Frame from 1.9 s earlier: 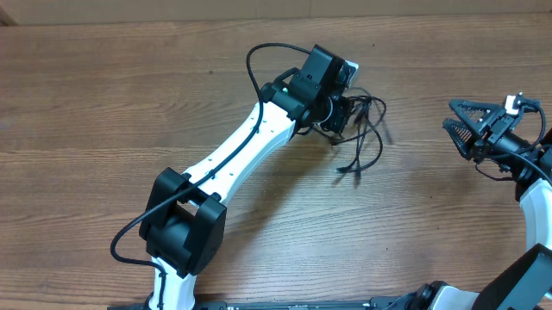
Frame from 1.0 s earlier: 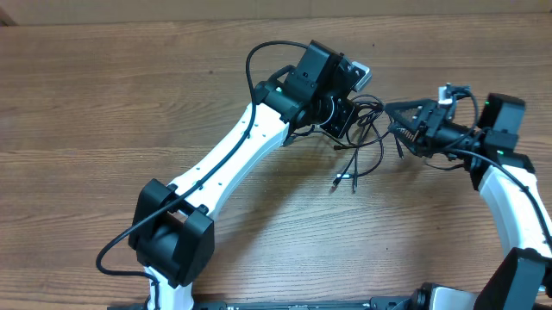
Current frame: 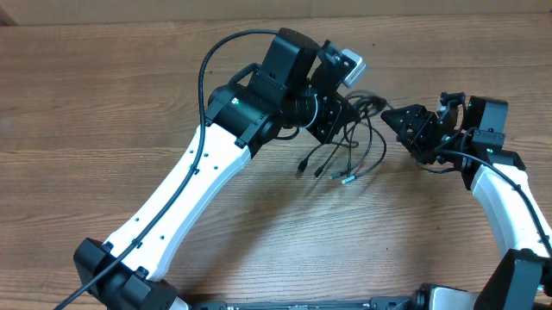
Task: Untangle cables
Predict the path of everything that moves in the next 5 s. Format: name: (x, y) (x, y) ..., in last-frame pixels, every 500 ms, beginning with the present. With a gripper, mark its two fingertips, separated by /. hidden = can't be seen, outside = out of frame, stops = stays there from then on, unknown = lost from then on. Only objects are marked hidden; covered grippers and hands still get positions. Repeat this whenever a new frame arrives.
tangled black cables: (355, 134) (366, 150) (362, 149) (363, 148) (364, 148) (364, 146) (365, 146) (367, 147) (368, 147) (370, 143) (377, 144)
robot's left gripper: (357, 116)/(357, 116) (364, 129)/(364, 129) (357, 124)/(357, 124) (366, 126)/(367, 126) (369, 129)/(369, 129) (374, 133)/(374, 133) (374, 133)/(374, 133) (376, 131)/(376, 131) (386, 128)/(386, 128) (364, 112)/(373, 114) (315, 102)/(352, 120)
robot's right gripper: (384, 117)/(398, 135) (387, 117)/(402, 135) (400, 115)/(416, 126) (392, 129)/(403, 116) (393, 130)/(400, 116) (396, 124)/(397, 123) (394, 129)/(399, 117) (398, 121)/(405, 102) (388, 114)/(395, 92) (387, 109)/(387, 109) (399, 115)/(399, 115)

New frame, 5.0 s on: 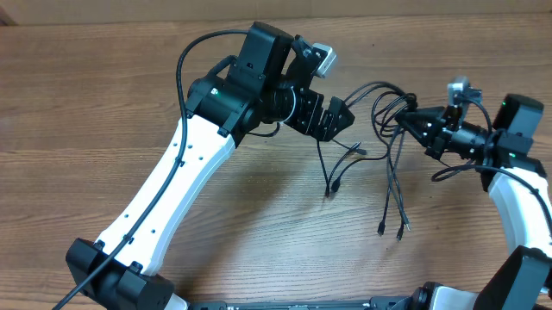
tangled black cables: (377, 144) (382, 146) (375, 157) (367, 167) (367, 167) (367, 167) (364, 166) (359, 165) (352, 164) stops
robot's left gripper: (315, 102)/(352, 120) (339, 81)/(366, 123) (361, 93)/(380, 143) (372, 106)/(387, 153) (365, 98)/(383, 143) (363, 111)/(380, 148) (364, 120)/(377, 147) (371, 134)/(371, 134) (365, 131)/(365, 131) (351, 134)/(351, 134) (363, 143)/(363, 143)
robot's right gripper: (399, 115)/(399, 115) (407, 131)/(407, 131) (402, 143)/(402, 143) (384, 146)/(384, 146) (380, 147)/(380, 147) (380, 147)/(380, 147) (380, 147)/(380, 147) (380, 147)/(381, 147) (375, 148)/(384, 145) (377, 147)/(384, 145) (380, 144)/(384, 141)

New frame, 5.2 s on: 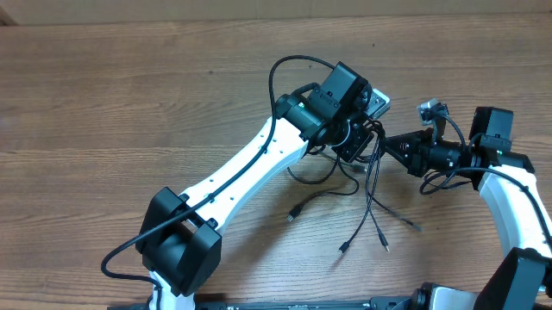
tangled black cables: (355, 168) (352, 164) (348, 160) (346, 158) (351, 162) (357, 166) (359, 168) (359, 168) (359, 169) (358, 169) (354, 169)
robot's left gripper: (364, 143)/(364, 144) (358, 131)/(358, 131) (343, 119)/(344, 119) (344, 132)/(344, 132) (355, 139)/(356, 139) (368, 145)/(368, 145) (366, 143)/(366, 143) (365, 143)/(365, 143) (364, 144)/(365, 144) (363, 144)/(364, 144) (357, 140)/(357, 140)
robot's right gripper: (382, 143)/(382, 143) (380, 151)/(380, 151) (378, 154)/(378, 154) (373, 150)/(392, 135) (373, 146)/(393, 130) (375, 137)/(376, 137) (372, 140)/(377, 135) (374, 138)/(377, 136) (374, 137)/(376, 135) (375, 135)/(375, 135) (375, 139)/(375, 139)

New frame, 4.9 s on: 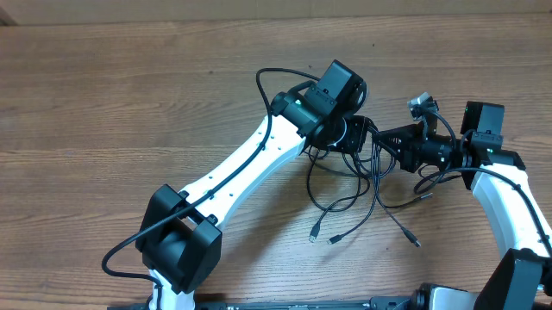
tangled black cables: (356, 170) (348, 166) (341, 159) (338, 151) (341, 150) (348, 154) (355, 157) stops
robot's left gripper: (359, 142)/(359, 142) (342, 129)/(342, 129) (331, 121)/(331, 121) (311, 120)/(311, 120) (303, 112)/(303, 111) (329, 117)/(329, 117) (365, 133)/(365, 134) (366, 135)/(367, 135) (369, 135)/(369, 135) (358, 133)/(358, 133) (354, 131)/(354, 131)
robot's right gripper: (375, 138)/(375, 138) (374, 142)/(374, 142) (372, 150)/(372, 150) (376, 150)/(376, 150) (398, 139)/(406, 143) (378, 136)/(383, 134) (369, 133)/(375, 128) (370, 130)/(374, 126) (373, 127)/(373, 127) (387, 133)/(387, 133) (386, 133)/(389, 133)

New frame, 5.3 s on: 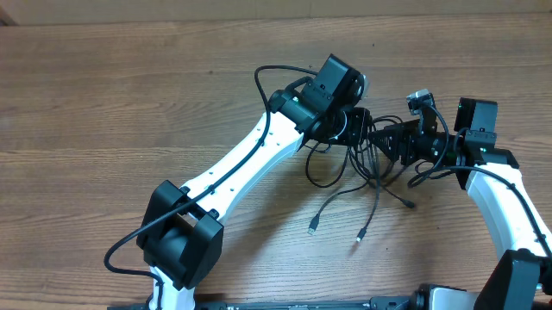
tangled black cables: (361, 158) (365, 161) (367, 162) (367, 163) (357, 161) (348, 158) (360, 159) (368, 163) stops
robot's left gripper: (366, 135)/(366, 135) (375, 138)/(375, 138) (373, 138)/(374, 138) (363, 138)/(363, 138) (350, 138)/(350, 138) (344, 135)/(345, 134) (361, 135)/(361, 135) (369, 141)/(369, 141) (375, 139)/(375, 139) stops

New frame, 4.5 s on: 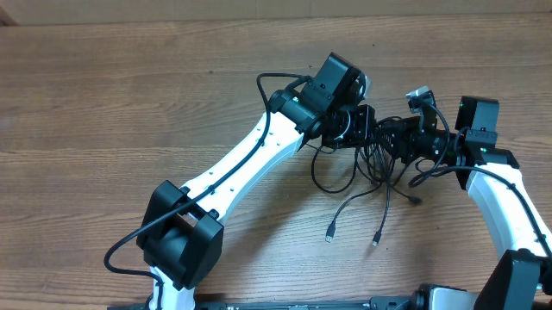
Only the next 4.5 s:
tangled black cables: (370, 160) (369, 160) (367, 160) (364, 161) (363, 160) (367, 160) (372, 158) (376, 157) (369, 161) (366, 171)
robot's left gripper: (377, 139)/(377, 139) (379, 140)/(379, 140) (377, 140)/(377, 140) (358, 141)/(358, 141) (354, 140)/(354, 140) (351, 143)/(351, 143) (357, 146)/(357, 146) (352, 144)/(352, 144) (343, 144)/(343, 144) (357, 160)/(357, 160)
robot's right gripper: (372, 132)/(380, 127) (375, 130)/(377, 129) (376, 130)/(376, 130) (378, 131)/(378, 131) (387, 132)/(387, 132) (405, 145)/(405, 145) (421, 147)/(423, 150) (420, 136)/(440, 154) (430, 133)/(459, 149) (408, 146)/(432, 134)

